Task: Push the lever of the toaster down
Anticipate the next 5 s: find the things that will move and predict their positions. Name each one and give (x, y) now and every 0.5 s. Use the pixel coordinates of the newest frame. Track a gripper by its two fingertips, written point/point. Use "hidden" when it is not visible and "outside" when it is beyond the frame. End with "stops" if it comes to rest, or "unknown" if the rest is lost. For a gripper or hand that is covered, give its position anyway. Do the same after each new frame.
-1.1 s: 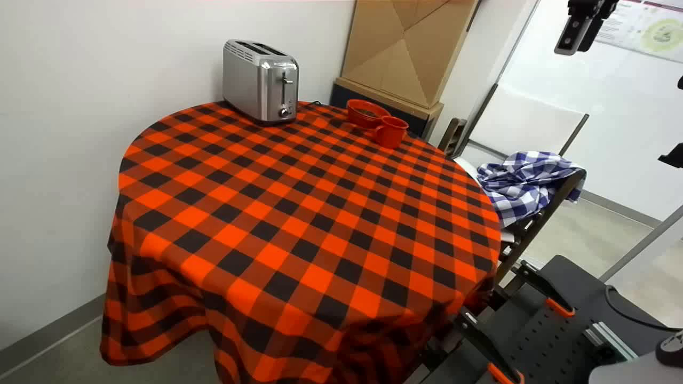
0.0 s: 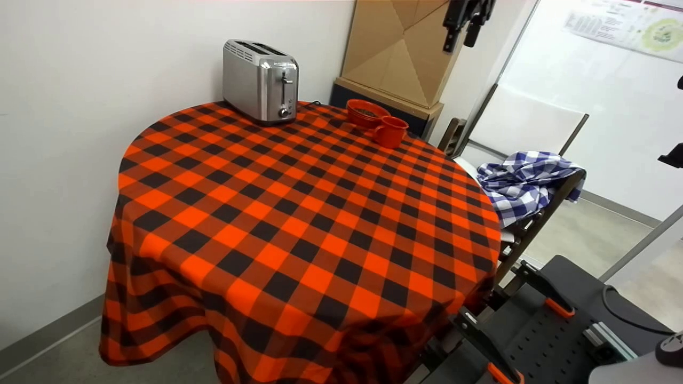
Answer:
gripper: (467, 45)/(447, 54) (403, 35)/(383, 44) (386, 28)/(365, 36) (386, 30)/(365, 38) (369, 47)/(348, 55) (341, 59)/(324, 63) (314, 64)/(310, 65) (303, 74)/(302, 74) (297, 80)/(296, 80) (287, 74)/(287, 74) (287, 84)/(286, 84)

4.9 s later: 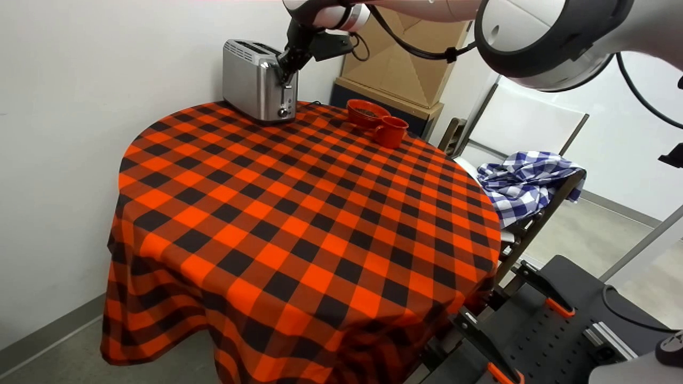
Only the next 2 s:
toaster lever: (288, 87) (286, 99) stops
gripper: (287, 82)/(286, 82) (286, 98)/(286, 98) (287, 103)/(287, 103) (298, 106)/(288, 109) (308, 81)/(287, 83)

